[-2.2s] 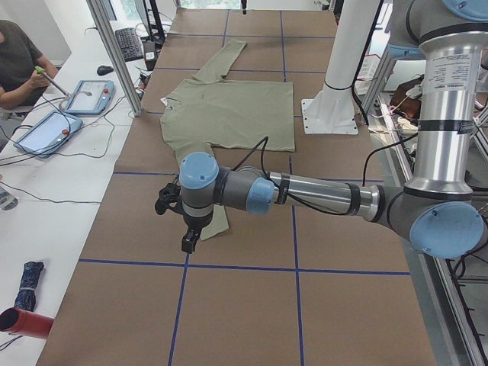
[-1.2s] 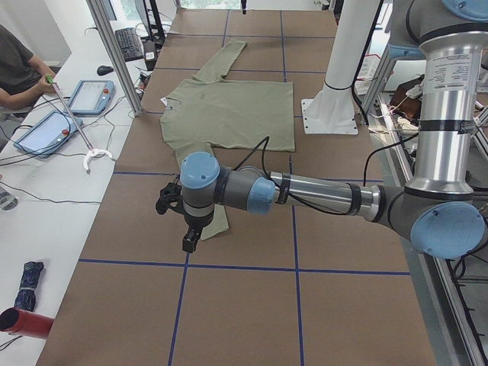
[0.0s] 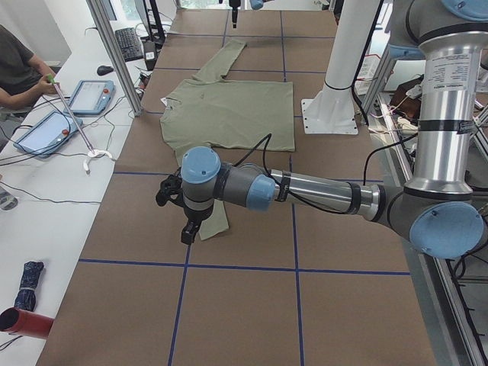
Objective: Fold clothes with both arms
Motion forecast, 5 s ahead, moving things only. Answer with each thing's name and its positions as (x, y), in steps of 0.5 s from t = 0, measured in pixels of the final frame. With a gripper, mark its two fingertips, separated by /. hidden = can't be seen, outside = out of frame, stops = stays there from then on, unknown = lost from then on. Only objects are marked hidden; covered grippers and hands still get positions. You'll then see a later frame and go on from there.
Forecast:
robot's left gripper: (190, 240)/(203, 215) (191, 240)/(203, 216) (191, 241)/(203, 217) (191, 242)/(204, 217) (191, 242)/(204, 217) (191, 242)/(204, 218) (191, 242)/(204, 217) (189, 236)/(203, 212) (189, 228)/(203, 205) (191, 224)/(205, 202) (195, 223)/(205, 200)
robot's right gripper: (235, 30)/(236, 25) (233, 38)/(234, 34) (234, 41)/(236, 37) (233, 43)/(234, 39) (233, 43)/(235, 39) (233, 42)/(234, 40) (231, 40)/(231, 40) (231, 44)/(231, 44) (227, 69)/(227, 69) (212, 86)/(212, 86) (208, 103)/(208, 102)

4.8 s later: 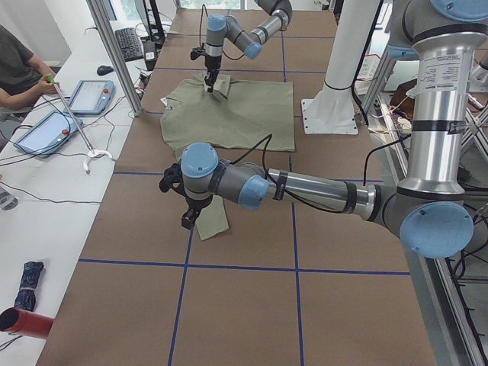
robot's left gripper: (194, 223)/(206, 200) (196, 226)/(203, 203) (196, 229)/(202, 206) (196, 230)/(201, 207) (197, 237)/(201, 215) (198, 241)/(201, 221) (200, 240)/(203, 224) (202, 239)/(204, 225) (203, 238)/(205, 228) stops
robot's right gripper: (209, 98)/(209, 97) (206, 108)/(207, 108) (205, 116)/(205, 116) (207, 122)/(207, 122) (207, 126)/(211, 122) (208, 104)/(214, 99) (212, 74)/(217, 70) (213, 69)/(218, 65) stops

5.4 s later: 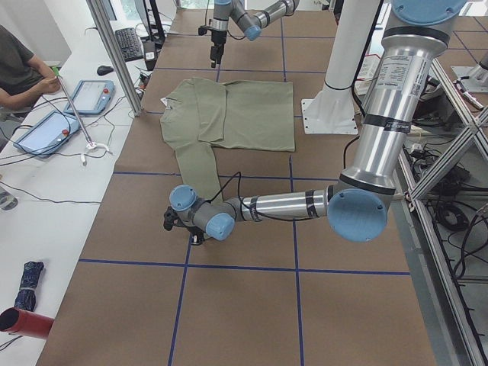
olive long-sleeve shirt: (222, 127) (222, 127) (222, 127) (222, 126) (222, 126) (222, 125) (223, 123) (225, 119) (226, 114) stops
robot's left gripper: (202, 241)/(204, 231) (203, 240)/(204, 232) (203, 242)/(205, 232) (203, 242)/(205, 234) (203, 238)/(204, 235) (201, 217)/(201, 216) (200, 152)/(200, 152) (210, 92)/(210, 91) (217, 64)/(217, 64) (216, 64)/(216, 64) (215, 67)/(214, 58)
robot's right gripper: (213, 68)/(218, 65) (214, 68)/(218, 65) (214, 67)/(219, 64) (214, 66)/(219, 63) (215, 66)/(219, 63) (215, 63)/(220, 60) (217, 44)/(221, 42) (221, 34)/(223, 31) (222, 30)/(224, 26) (223, 28)/(225, 25) (225, 32)/(227, 29)

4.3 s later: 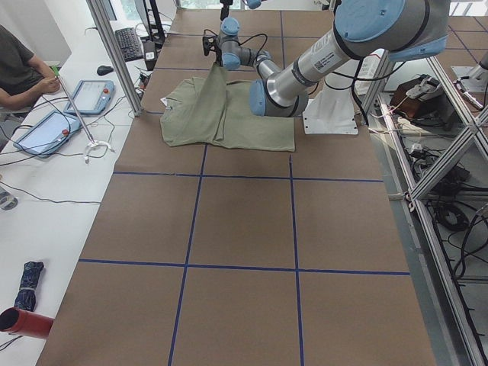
robot's left gripper: (217, 63)/(217, 63) (215, 66)/(215, 62) (220, 74)/(218, 61) (224, 94)/(225, 80) (224, 101)/(225, 87) (224, 104)/(224, 90) (224, 105)/(224, 91) (224, 107)/(224, 93) (224, 108)/(224, 94) (229, 114)/(228, 99) (264, 133)/(260, 120)
robot's right gripper: (223, 28)/(225, 25) (223, 29)/(225, 26) (230, 45)/(233, 41) (254, 67)/(259, 63) (279, 81)/(284, 77) (283, 84)/(289, 80) (283, 85)/(289, 81) (286, 86)/(291, 82) (288, 86)/(291, 84) (290, 83)/(291, 83) (291, 81)/(291, 81)

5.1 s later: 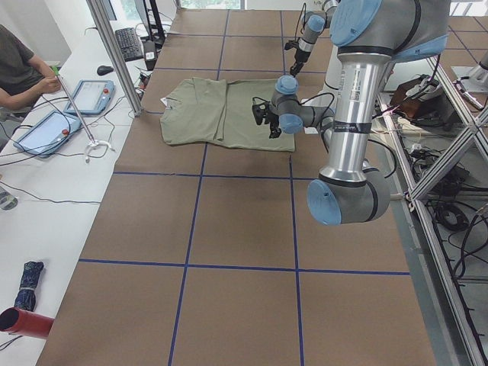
olive long-sleeve shirt: (229, 114) (229, 113) (229, 113) (225, 112) (221, 111) (214, 111) (204, 112) (199, 113) stops
robot's left gripper: (271, 138)/(266, 125) (291, 147)/(285, 136) (292, 152)/(286, 141) (290, 151)/(287, 145) (284, 135)/(284, 135) (238, 112)/(238, 111) (199, 115)/(199, 114) (174, 130)/(173, 130) (167, 139)/(167, 139) (166, 144)/(165, 144) (168, 146)/(168, 146)
robot's right gripper: (291, 81)/(291, 81) (291, 81)/(291, 81) (290, 81)/(291, 81) (290, 81)/(291, 81) (285, 78)/(286, 78) (254, 68)/(255, 68) (216, 65)/(216, 65) (193, 72)/(193, 72) (189, 76)/(189, 76) stops

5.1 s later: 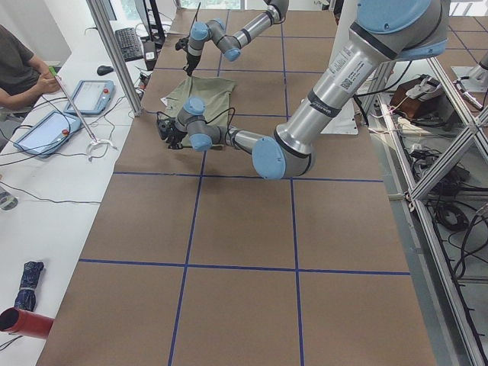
olive long-sleeve shirt: (198, 112) (198, 112) (198, 112) (198, 111) (198, 111) (198, 111) (198, 111) (209, 106) (233, 98) (260, 91) (278, 86)
robot's left gripper: (169, 146)/(168, 145) (171, 149)/(167, 138) (170, 146)/(167, 135) (171, 143)/(167, 131) (171, 143)/(167, 131) (172, 144)/(168, 132) (172, 143)/(168, 132) (172, 140)/(169, 128) (190, 131)/(187, 119) (214, 119)/(210, 107) (236, 118)/(231, 106)
robot's right gripper: (189, 75)/(190, 75) (191, 76)/(191, 76) (186, 75)/(192, 69) (205, 75)/(213, 69) (225, 80)/(233, 75) (228, 83)/(233, 80) (233, 81)/(233, 81) (245, 74)/(245, 73) (279, 65)/(279, 65) (315, 71)/(315, 71) (314, 76)/(318, 71)

